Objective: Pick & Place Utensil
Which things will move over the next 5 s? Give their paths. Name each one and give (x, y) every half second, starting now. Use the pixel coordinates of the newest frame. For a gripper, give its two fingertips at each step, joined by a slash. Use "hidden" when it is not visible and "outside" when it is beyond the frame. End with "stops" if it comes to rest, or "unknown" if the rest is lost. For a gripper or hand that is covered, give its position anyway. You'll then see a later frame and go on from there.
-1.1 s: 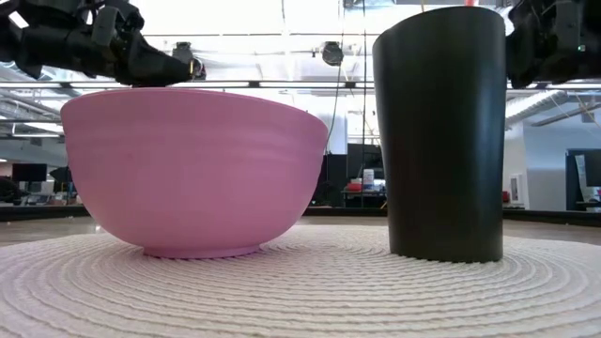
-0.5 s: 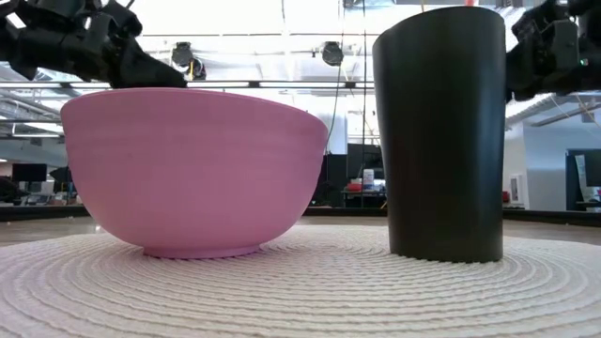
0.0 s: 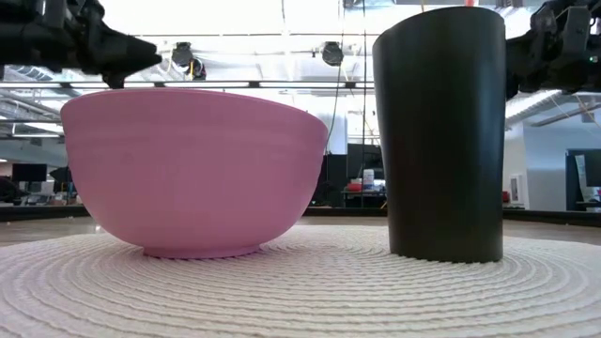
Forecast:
robot's left gripper: (162, 56)/(157, 48) (160, 75)/(156, 66) (155, 72)/(150, 65) (153, 86)/(148, 81) stops
robot's right gripper: (465, 77)/(455, 88) (471, 70)/(456, 85) (481, 65)/(461, 80) (489, 82)/(465, 97) (482, 106)/(463, 118) (481, 99)/(462, 113) (480, 93)/(462, 107) stops

